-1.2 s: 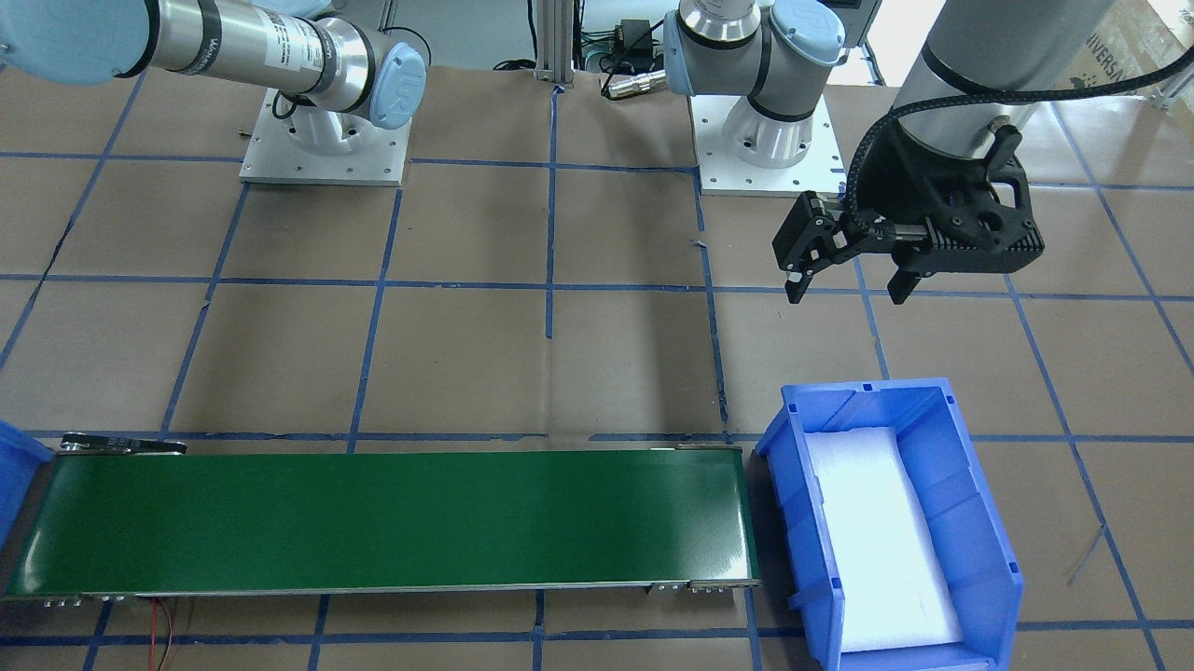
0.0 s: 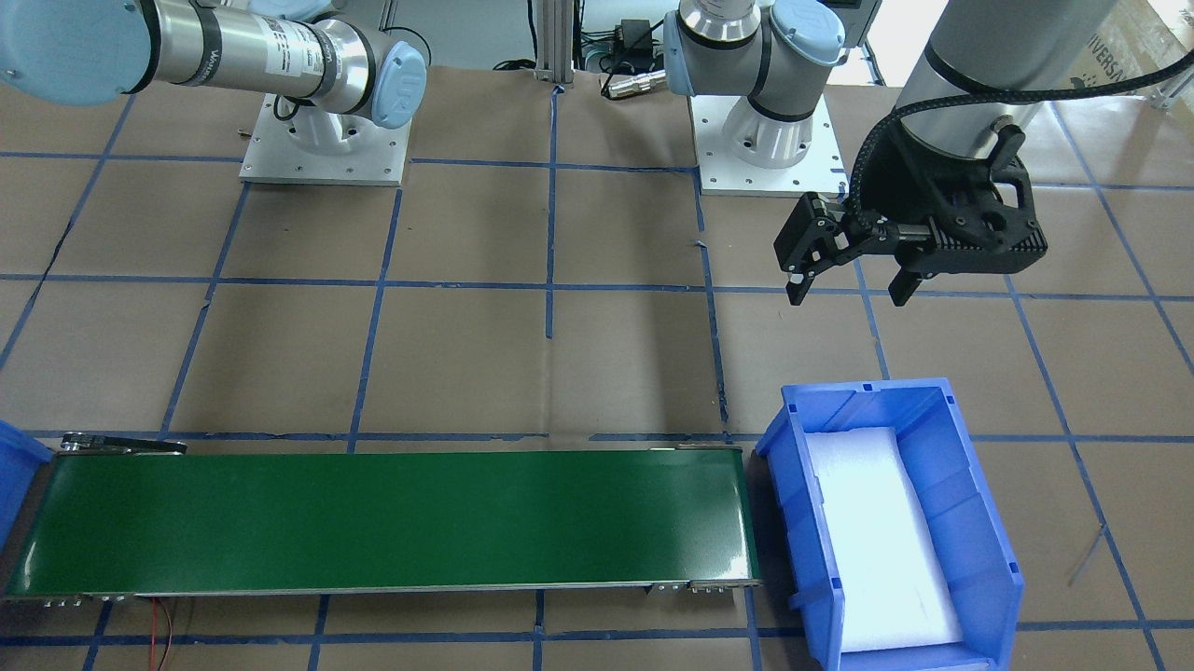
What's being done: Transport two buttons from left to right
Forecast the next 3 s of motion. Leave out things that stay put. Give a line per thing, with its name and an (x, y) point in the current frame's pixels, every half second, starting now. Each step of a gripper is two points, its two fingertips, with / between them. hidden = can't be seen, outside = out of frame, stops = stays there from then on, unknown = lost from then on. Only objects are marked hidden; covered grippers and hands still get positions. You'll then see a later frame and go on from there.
robot's left gripper: (887, 302)/(794, 300) (889, 303)/(796, 301) (895, 304)/(803, 302) (898, 297)/(805, 296) (893, 275)/(802, 274) stops
robot's right gripper: outside outside outside (20, 569)/outside (226, 421)/(123, 436) (268, 302)/(162, 312) (302, 235)/(199, 236)

